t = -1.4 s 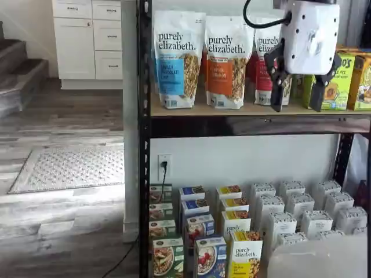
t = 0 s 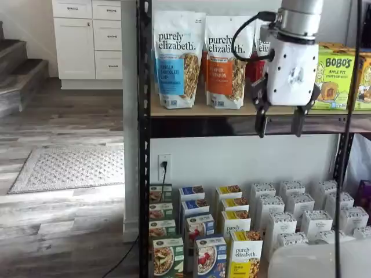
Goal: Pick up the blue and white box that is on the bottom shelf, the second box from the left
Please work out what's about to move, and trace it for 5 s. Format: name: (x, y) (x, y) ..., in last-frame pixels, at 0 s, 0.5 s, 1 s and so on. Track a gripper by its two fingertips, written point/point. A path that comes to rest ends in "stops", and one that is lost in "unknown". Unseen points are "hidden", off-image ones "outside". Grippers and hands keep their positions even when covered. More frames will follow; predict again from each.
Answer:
white gripper with black fingers: (261, 137)/(297, 136) (250, 160)/(286, 159) (239, 183)/(274, 181) (231, 201)/(264, 199) (225, 213)/(257, 212) (220, 221)/(251, 219) (216, 223)/(246, 221) (213, 224)/(242, 222) (211, 230)/(240, 228) (209, 235)/(237, 233) (206, 241)/(232, 238)

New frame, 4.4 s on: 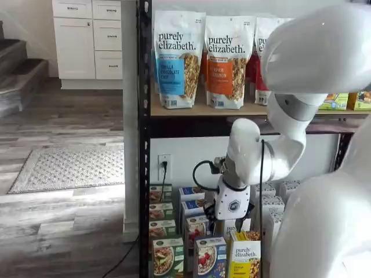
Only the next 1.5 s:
white gripper with black fingers: (210, 234)/(238, 232) (206, 240)/(233, 238) (204, 243)/(230, 240) (202, 245)/(227, 242)

